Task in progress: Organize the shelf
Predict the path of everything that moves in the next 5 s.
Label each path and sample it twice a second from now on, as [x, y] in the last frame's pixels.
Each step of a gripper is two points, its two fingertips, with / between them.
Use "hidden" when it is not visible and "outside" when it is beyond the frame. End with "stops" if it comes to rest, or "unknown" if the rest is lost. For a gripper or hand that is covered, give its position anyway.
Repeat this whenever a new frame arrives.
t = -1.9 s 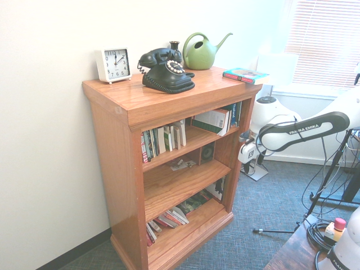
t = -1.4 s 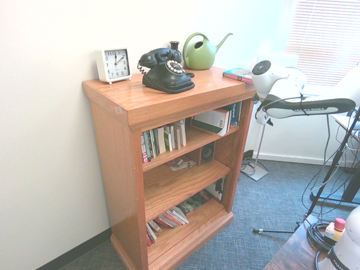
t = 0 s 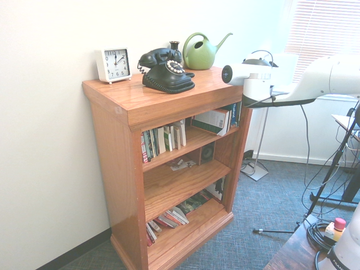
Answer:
teal and red book: hidden hidden hidden hidden hidden hidden hidden [253, 65] [255, 71] [253, 86] [250, 97]
robot gripper: [262, 92]/[261, 77] [258, 89]/[258, 74] [257, 87]/[257, 73] [256, 86]/[256, 72] [255, 84]/[255, 73] [255, 82]/[255, 75] [263, 69]/[264, 65] [262, 72]/[265, 68] [263, 80]/[267, 76] [260, 95]/[265, 91] [257, 107]/[262, 103]

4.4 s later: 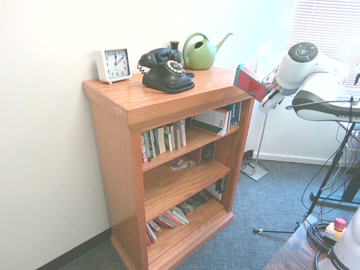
teal and red book: [253, 84] [250, 96] [248, 108] [248, 116] [239, 125] [232, 130] [226, 136] [220, 144] [218, 145] [217, 143] [211, 143]
robot gripper: [260, 93]/[265, 89] [257, 105]/[262, 101] [255, 119]/[261, 115] [255, 127]/[260, 123] [246, 136]/[251, 132] [239, 142]/[244, 138] [233, 147]/[238, 144] [227, 155]/[232, 152] [225, 157]/[230, 153] [225, 155]/[230, 151] [219, 154]/[224, 151]

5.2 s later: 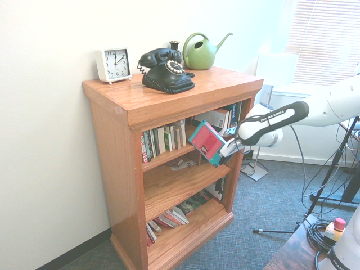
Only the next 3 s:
teal and red book: [209, 143] [204, 138] [202, 137] [199, 134] [195, 133] [192, 131] [189, 130]
robot gripper: [217, 154]/[221, 151] [211, 148]/[216, 146] [209, 147]/[213, 144] [205, 144]/[209, 141] [201, 142]/[206, 140] [198, 141]/[202, 138] [194, 139]/[199, 137]

